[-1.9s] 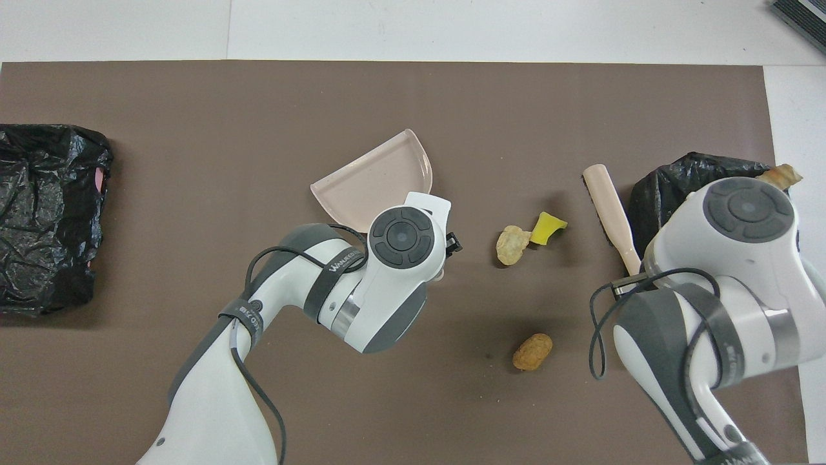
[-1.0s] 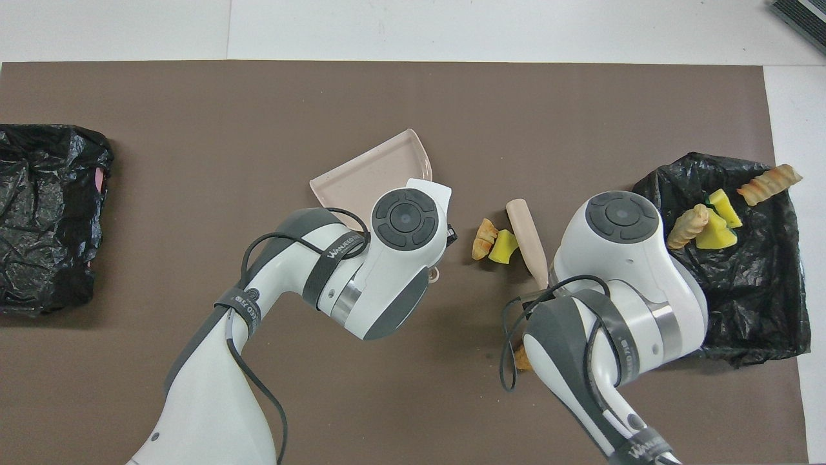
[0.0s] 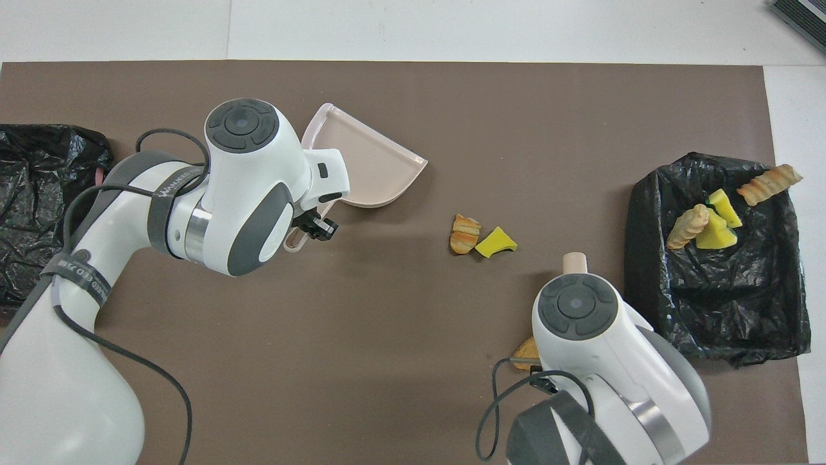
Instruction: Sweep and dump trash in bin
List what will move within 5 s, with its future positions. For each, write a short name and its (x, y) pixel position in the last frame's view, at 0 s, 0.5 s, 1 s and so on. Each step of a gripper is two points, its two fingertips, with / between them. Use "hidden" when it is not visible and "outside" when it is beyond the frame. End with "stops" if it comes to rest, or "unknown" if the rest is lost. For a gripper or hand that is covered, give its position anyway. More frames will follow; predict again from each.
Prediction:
beige dustpan: (357, 167) (356, 208) (351, 238) (361, 257) (365, 264) (373, 278) (374, 282) (372, 285) (373, 283) stops
beige hand brush: (577, 329) (560, 365) (532, 352) (499, 331) (491, 298) (527, 258) (537, 243) (504, 268) (466, 301) (457, 314) (510, 311)
striped croissant piece: (465, 234) (465, 234) (465, 234) (465, 234) (461, 227) (460, 219) (456, 221) (446, 232) (409, 260) (375, 277) (380, 274)
yellow sponge piece: (496, 242) (496, 242) (496, 242) (496, 242) (492, 243) (488, 246) (483, 250) (473, 260) (437, 293) (411, 304) (416, 287)
brown nugget: (532, 351) (532, 351) (518, 344) (486, 334) (459, 317) (449, 312) (447, 311) (447, 311) (443, 317) (437, 324) (441, 318)
robot's left gripper: (315, 231)/(301, 223) (281, 246)/(274, 232) (268, 249)/(267, 233) (280, 263)/(281, 247) (282, 266)/(282, 250) (294, 284)/(295, 268) (291, 289)/(292, 272) (288, 302)/(287, 286) (290, 305)/(288, 288) (296, 299)/(294, 283) (299, 295)/(298, 279)
robot's right gripper: (588, 391)/(571, 390) (562, 428)/(546, 423) (531, 413)/(516, 409) (509, 393)/(495, 393) (478, 359)/(463, 359) (542, 317)/(527, 318) (580, 278)/(567, 285) (542, 308)/(531, 315) (495, 357)/(483, 364) (461, 370)/(446, 373) (539, 379)/(523, 380)

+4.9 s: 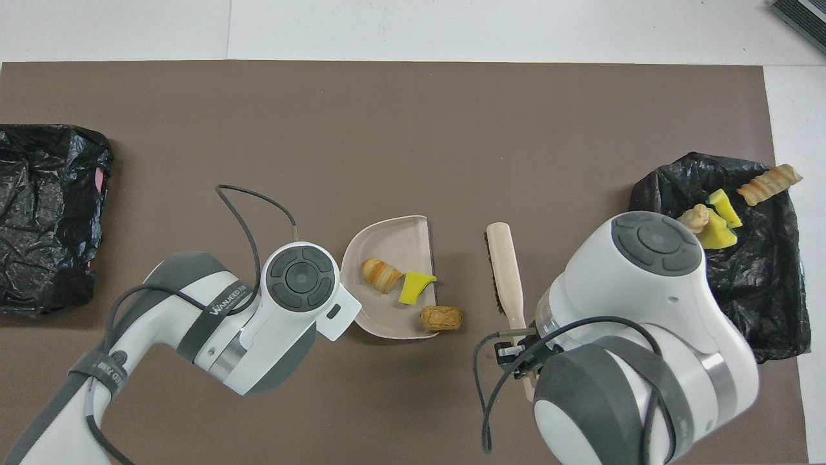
beige dustpan: (378, 279) (377, 278) (377, 278) (366, 271) (338, 242) (284, 204) (180, 191) (67, 202) (18, 196) hidden hidden
beige hand brush: (512, 304) (500, 341) (443, 349) (451, 329) (472, 315) (426, 342) (395, 380) (401, 389) (405, 390) stops
striped croissant piece: (381, 274) (379, 274) (379, 274) (366, 268) (338, 241) (282, 204) (181, 192) (83, 204) hidden hidden (15, 197)
yellow sponge piece: (416, 287) (416, 287) (416, 287) (401, 275) (374, 246) (321, 209) (220, 197) (121, 209) hidden (6, 229) (12, 241)
brown nugget: (441, 318) (441, 318) (410, 319) (392, 311) (364, 284) (310, 249) (207, 240) (107, 253) hidden (0, 257) (25, 263)
robot's left gripper: (299, 295)/(298, 279) (298, 295)/(297, 279) (299, 295)/(298, 278) (294, 292)/(293, 276) (260, 260)/(259, 243) (189, 222)/(188, 204) (75, 205)/(75, 186) outside outside outside outside
robot's right gripper: (533, 370)/(517, 372) (510, 403)/(495, 402) (444, 412)/(430, 410) (461, 400)/(445, 400) (503, 377)/(487, 380) (430, 412)/(413, 412) (403, 448)/(387, 448) (411, 454)/(396, 455) (417, 454)/(402, 455) (413, 450)/(398, 451) (412, 445)/(396, 445)

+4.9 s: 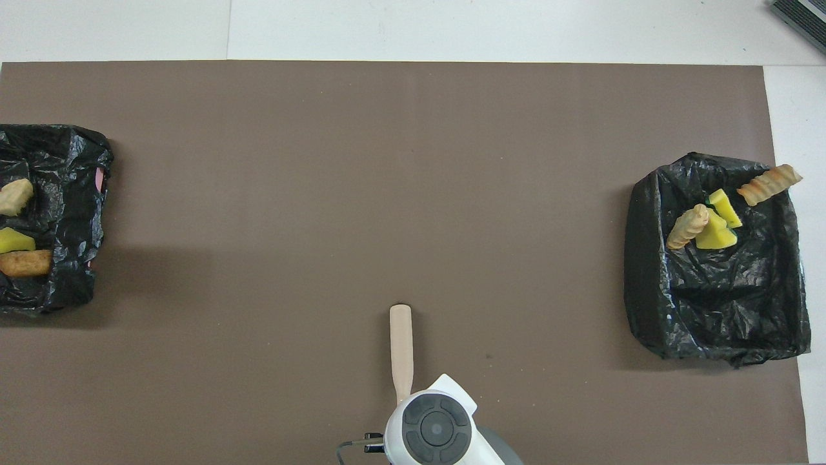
beige dustpan: hidden hidden (0, 174) (29, 137) (113, 122) (195, 127) (277, 138) (356, 161) (386, 174) stops
robot's left gripper: outside outside outside outside (38, 190)/(25, 175) (144, 205)/(129, 196) (256, 221)/(239, 217) (359, 244)/(342, 243) (398, 241)/(381, 242) (363, 195)/(312, 203) (240, 168)/(186, 170)
robot's right gripper: (411, 445)/(397, 445) (427, 444)/(381, 446) (427, 440)/(376, 442) (488, 344)/(435, 341) (597, 269)/(539, 269) (694, 242)/(629, 238) (787, 267)/(711, 263) outside/(755, 267) outside/(766, 247) outside/(769, 246) outside/(769, 245)

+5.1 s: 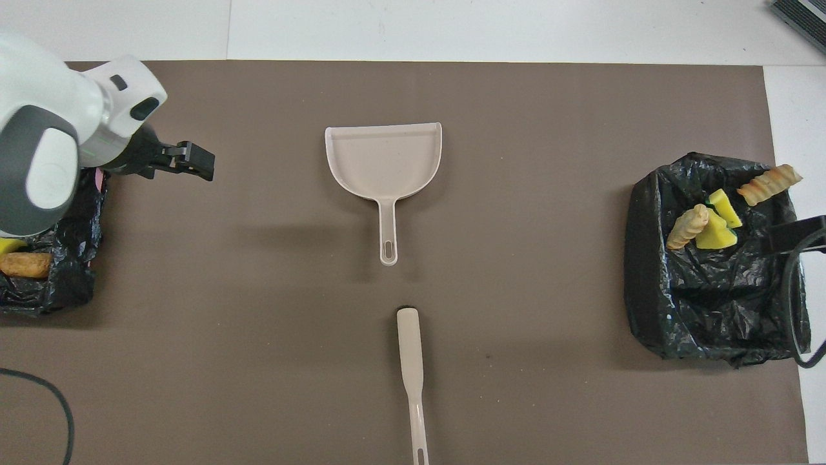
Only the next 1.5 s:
robot's left gripper: (207, 173)/(152, 171) (102, 205)/(39, 200) (54, 217)/outside (55, 217)/outside

